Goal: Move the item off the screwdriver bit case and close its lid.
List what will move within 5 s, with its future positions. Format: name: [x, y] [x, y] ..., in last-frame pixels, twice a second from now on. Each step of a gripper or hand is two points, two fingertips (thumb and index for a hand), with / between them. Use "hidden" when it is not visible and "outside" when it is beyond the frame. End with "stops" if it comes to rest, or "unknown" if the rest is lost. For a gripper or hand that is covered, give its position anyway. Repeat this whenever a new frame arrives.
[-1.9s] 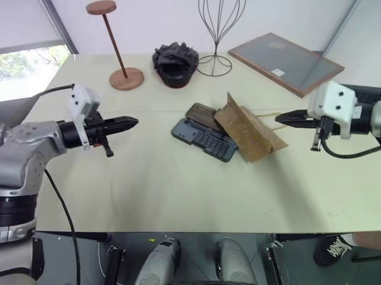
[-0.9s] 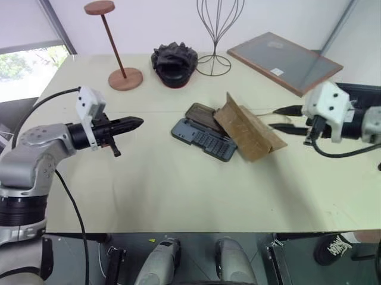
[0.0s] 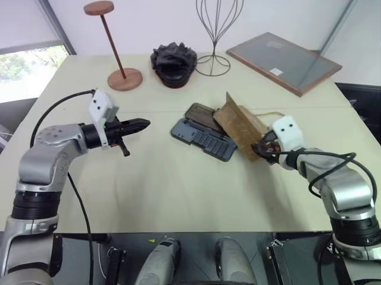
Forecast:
brown paper bag: [250, 129] [260, 116] [338, 93] [326, 119] [320, 129] [318, 128] stops
screwdriver bit case with hinged lid: [209, 132] [209, 132] [209, 132] [209, 132] [208, 132] [206, 131] [205, 131] [204, 139] [204, 141] [205, 145] [206, 150]
left gripper: [150, 122]/[149, 123] [151, 122]/[151, 123] [155, 123]/[155, 125] [156, 124]/[156, 126] [157, 126]/[156, 128] [154, 128]/[153, 130] stops
right gripper: [251, 145]/[267, 133] [271, 132]/[273, 130] [339, 104]/[342, 103] [325, 127]/[332, 123] [310, 120]/[326, 115] [257, 127]/[270, 120] [227, 131]/[236, 125] [228, 130]/[231, 128] [228, 130]/[230, 129] [227, 136]/[228, 130] [225, 136]/[226, 132]

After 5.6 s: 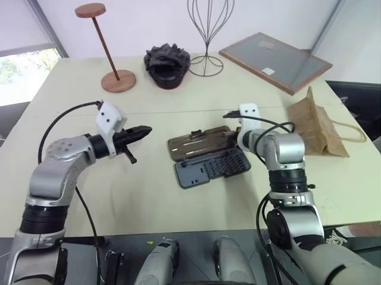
brown paper bag: [315, 128] [315, 128] [315, 128] [315, 128] [315, 128] [315, 128] [315, 128] [314, 128] [312, 128] [309, 127] [307, 126]
screwdriver bit case with hinged lid: [208, 157] [204, 159] [202, 162] [199, 163] [199, 163] [199, 163] [199, 163] [199, 163] [197, 163] [195, 163] [193, 163]
left gripper: [152, 128]/[151, 129] [152, 126]/[151, 128] [156, 130]/[155, 132] [158, 128]/[157, 130] [166, 127]/[165, 129] [174, 142]/[174, 144] [172, 172]/[171, 174] [170, 175]/[169, 177] [170, 174]/[170, 176] stops
right gripper: [223, 136]/[223, 134] [225, 140]/[225, 138] [224, 142]/[224, 140] [220, 143]/[220, 141] [223, 137]/[224, 131] [216, 119]/[217, 115] [209, 128]/[210, 126] [210, 140]/[211, 139] [213, 139]/[214, 137] [213, 139]/[215, 138] [211, 142]/[212, 140]
human hand: outside outside outside [375, 110]/[370, 109] outside outside [365, 111]/[361, 111] [364, 110]/[360, 110] [364, 110]/[360, 109] [361, 110]/[358, 109] [359, 109]/[355, 109]

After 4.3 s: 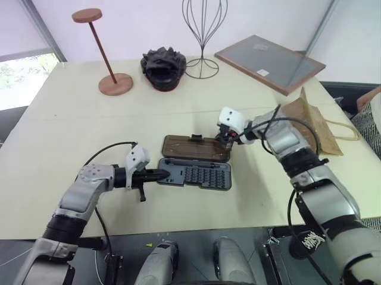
screwdriver bit case with hinged lid: [195, 163] [194, 163] [193, 163] [191, 163] [190, 163] [189, 161] [189, 158] [188, 164] [188, 164] [184, 164] [184, 164]
left gripper: [170, 173]/[170, 175] [170, 172]/[170, 173] [171, 170]/[170, 172] [171, 170]/[170, 171] [170, 169]/[169, 171] [166, 159]/[165, 160] [158, 126]/[158, 128] [136, 106]/[136, 108] [162, 121]/[161, 122] [168, 163]/[167, 164] [167, 170]/[167, 172]
right gripper: [214, 138]/[215, 137] [212, 141]/[213, 139] [210, 143]/[211, 142] [207, 144]/[208, 143] [205, 143]/[207, 141] [206, 139]/[207, 137] [207, 134]/[208, 132] [183, 140]/[184, 137] [204, 145]/[205, 134] [206, 143]/[208, 138] [201, 141]/[203, 137]
human hand: [363, 110]/[359, 109] [360, 109]/[356, 109] [357, 109]/[353, 108] [355, 109]/[351, 108] [352, 109]/[348, 109] [352, 109]/[348, 109] [355, 109]/[351, 109] [360, 113]/[355, 112] [358, 112]/[354, 112] [352, 110]/[348, 109] [352, 110]/[348, 109]

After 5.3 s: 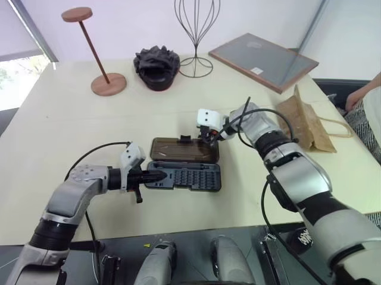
brown paper bag: [304, 125] [305, 126] [308, 127] [308, 127] [308, 127] [308, 127] [308, 127] [310, 128] [316, 129] stops
screwdriver bit case with hinged lid: [184, 164] [184, 163] [187, 163] [189, 159] [189, 158] [189, 159] [190, 160] [192, 168] [197, 176] stops
left gripper: [167, 174]/[166, 176] [169, 172]/[169, 174] [170, 163]/[170, 165] [157, 123]/[157, 125] [147, 123]/[147, 125] [164, 142]/[163, 144] [165, 142]/[164, 144] [163, 153]/[162, 155] [167, 175]/[167, 177] [170, 142]/[170, 144] [181, 147]/[180, 148]
right gripper: [198, 140]/[200, 136] [201, 142]/[202, 139] [204, 140]/[205, 138] [201, 135]/[202, 133] [199, 136]/[200, 134] [201, 138]/[201, 131] [210, 145]/[211, 116] [253, 160]/[258, 132] [244, 159]/[254, 132] [236, 162]/[238, 153] [211, 178]/[211, 175]
human hand: [351, 110]/[347, 109] [354, 111]/[350, 111] [357, 112]/[353, 112] [357, 112]/[353, 112] [357, 112]/[353, 112] [357, 112]/[353, 112] [358, 112]/[354, 112] [360, 113]/[355, 113] [366, 116]/[361, 116] stops

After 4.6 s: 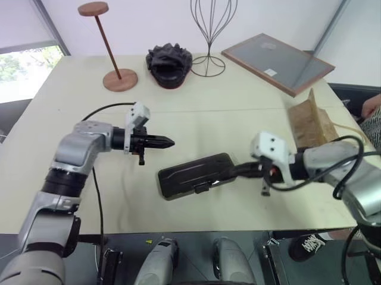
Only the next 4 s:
brown paper bag: [317, 129] [314, 129] [312, 130] [307, 130] [301, 131] [297, 132] [300, 134] [309, 134] [311, 131]
screwdriver bit case with hinged lid: [197, 176] [196, 176] [195, 175] [193, 175] [187, 177] [184, 178] [185, 177] [188, 173] [187, 172]
left gripper: [174, 142]/[174, 144] [183, 148]/[182, 149] [191, 154]/[190, 155] [195, 159]/[193, 160] [189, 160]/[188, 161] [186, 161]/[185, 163] [187, 160]/[186, 161] [182, 149]/[181, 150] [168, 137]/[167, 138]
right gripper: [220, 175]/[220, 173] [209, 178]/[209, 176] [198, 182]/[198, 179] [187, 185]/[188, 182] [183, 186]/[184, 184] [180, 188]/[182, 186] [183, 187]/[184, 185] [200, 179]/[201, 177] [218, 175]/[218, 173]
human hand: [367, 117]/[363, 116] [365, 116]/[360, 116] [362, 115]/[358, 116] [357, 115]/[352, 115] [349, 116]/[344, 116] [345, 117]/[340, 117] [350, 119]/[345, 120] [362, 119]/[357, 120] [366, 116]/[361, 116]

